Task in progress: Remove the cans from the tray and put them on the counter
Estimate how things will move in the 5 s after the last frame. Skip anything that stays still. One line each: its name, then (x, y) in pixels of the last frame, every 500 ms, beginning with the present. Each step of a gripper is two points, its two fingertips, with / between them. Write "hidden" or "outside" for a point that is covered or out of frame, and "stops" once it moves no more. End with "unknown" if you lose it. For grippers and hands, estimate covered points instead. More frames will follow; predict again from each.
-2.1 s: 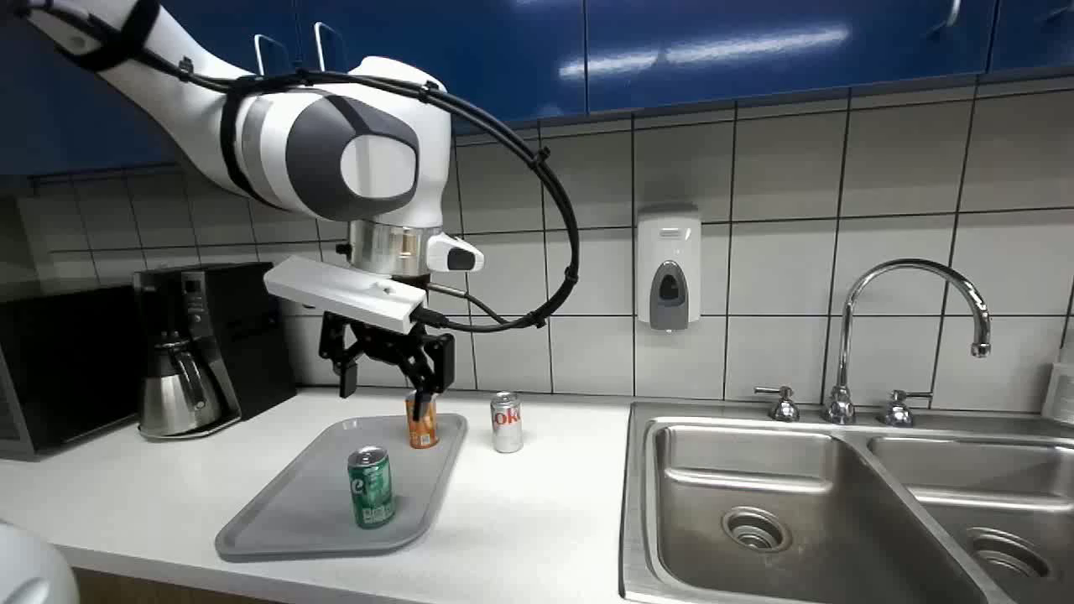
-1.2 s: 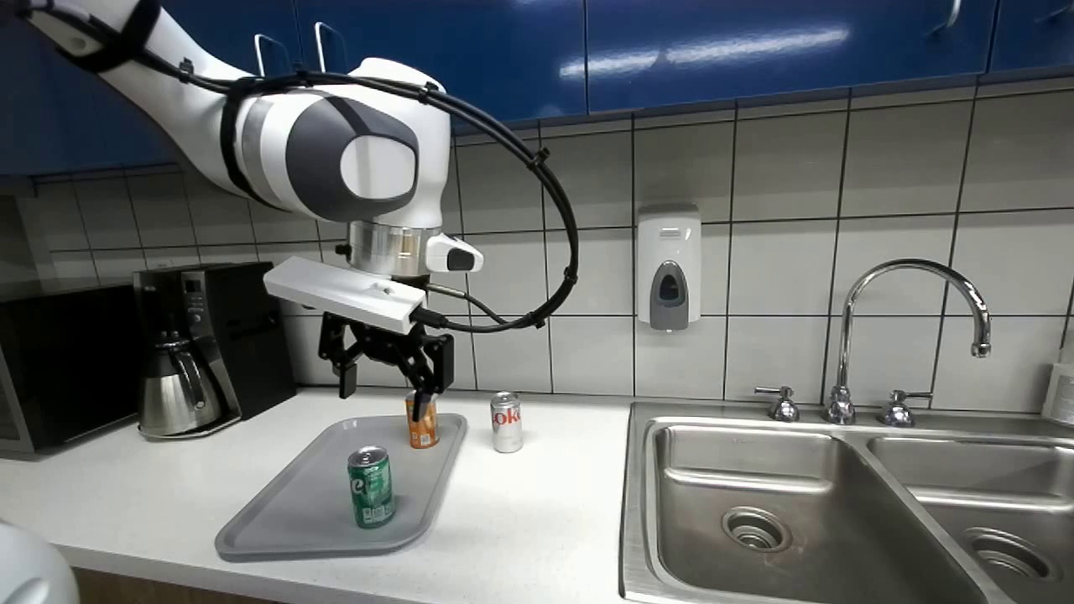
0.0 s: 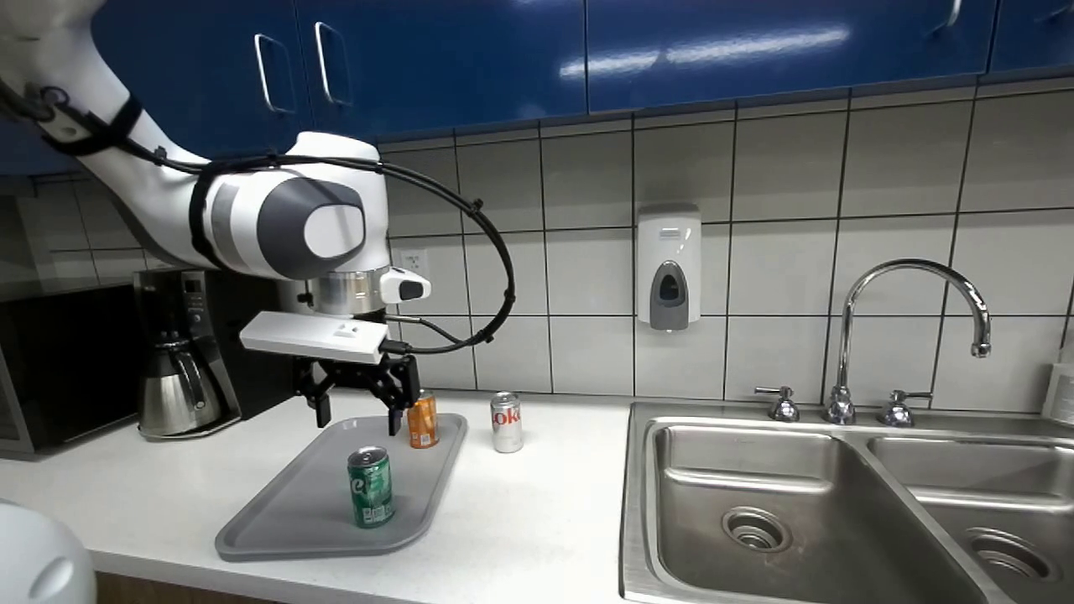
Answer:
green soda can: (371, 487) (371, 487) (371, 487) (371, 487) (371, 487) (371, 487) (371, 487) (371, 487) (373, 486) (376, 479) (400, 468)
gripper: (394, 430)/(328, 425) (369, 439)/(304, 438) (380, 449)/(319, 449) (388, 452)/(329, 452) (396, 460)/(339, 460) (396, 467)/(339, 468) (396, 475)/(339, 476) (396, 480)/(350, 480) (393, 482)/(356, 482) (394, 474)/(357, 475) (416, 465)/(379, 465)

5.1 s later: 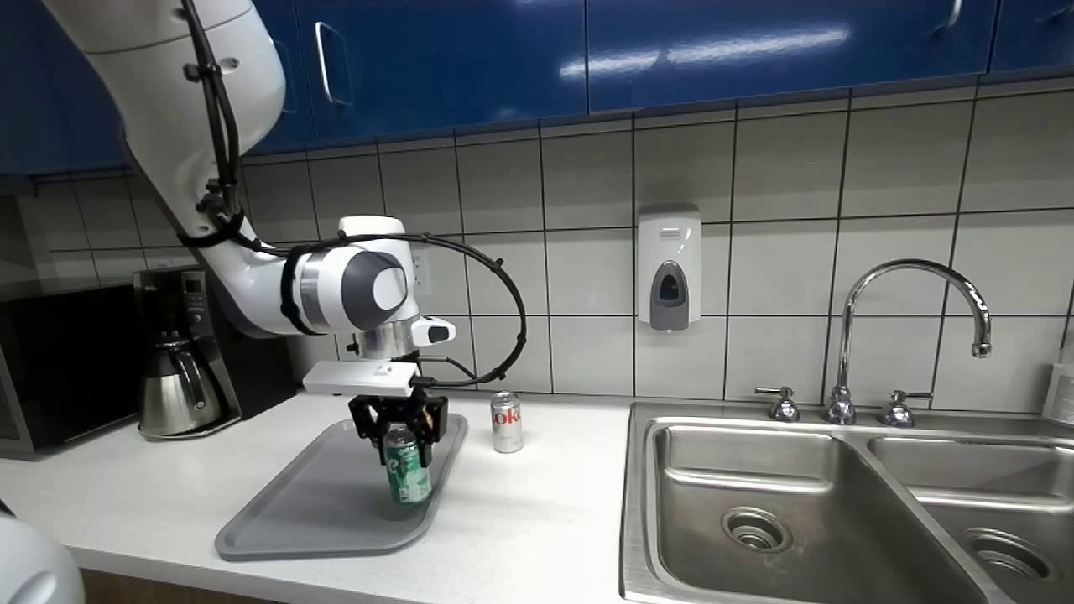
green soda can: (406, 465) (434, 468) (453, 471) (458, 479) (459, 488) (462, 495) stops
gripper: (424, 464)/(388, 463) (454, 465)/(418, 463) (474, 469)/(437, 467) (478, 478)/(441, 475) (479, 486)/(442, 483) (480, 490)/(443, 487) (492, 480)/(437, 476) (493, 461)/(439, 457) (487, 436)/(433, 436) (467, 418)/(413, 420) (439, 414)/(385, 418)

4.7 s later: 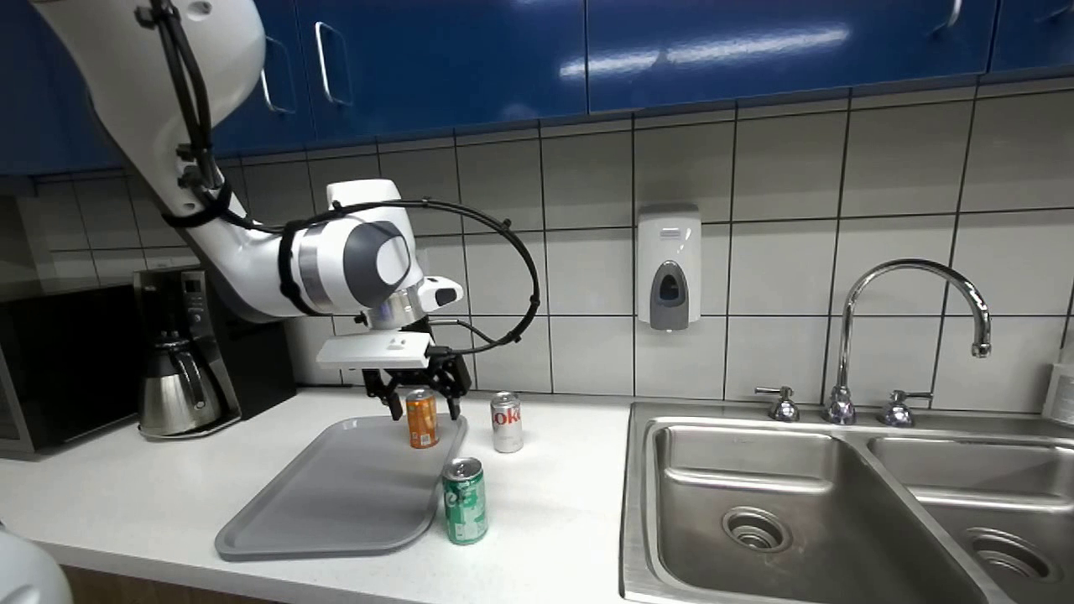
gripper: (454, 415)/(400, 418) (428, 415)/(373, 419) (423, 416)/(370, 420) (420, 415)/(370, 419) (427, 414)/(379, 418) (434, 411)/(388, 415) (441, 414)/(396, 419) (445, 413)/(400, 419) (446, 413)/(402, 419) (443, 412)/(400, 418) (438, 418)/(408, 422)

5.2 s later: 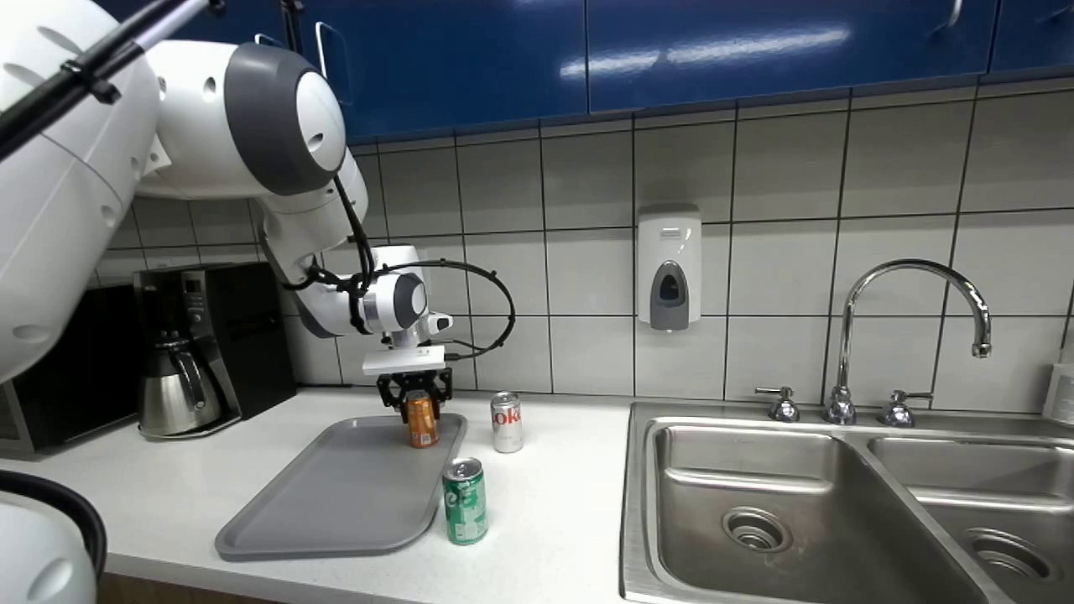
orange soda can: (421, 419) (421, 419) (422, 416) (423, 413) (426, 406) (432, 402) (443, 401) (463, 408) (477, 418) (483, 429) (486, 440)
gripper: (438, 418)/(408, 422) (438, 417)/(408, 422) (437, 416)/(408, 420) (439, 412)/(410, 416) (443, 402)/(414, 407) (450, 400)/(420, 405) (456, 398)/(426, 403) (482, 405)/(451, 409) (498, 416)/(466, 419) (502, 428)/(470, 430) (504, 441)/(472, 442)

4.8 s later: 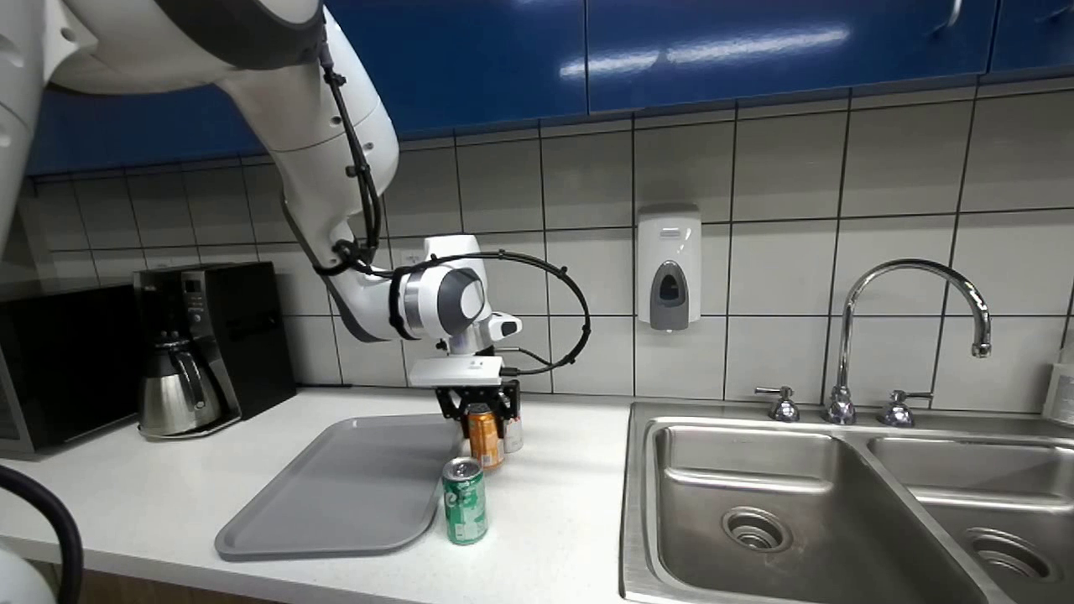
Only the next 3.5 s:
gripper: (503, 436)/(470, 438) (506, 446)/(474, 446) (512, 448)/(469, 447) (515, 437)/(467, 435) (513, 412)/(464, 411) (504, 387)/(454, 387) (491, 372)/(438, 373) (473, 372)/(417, 373)

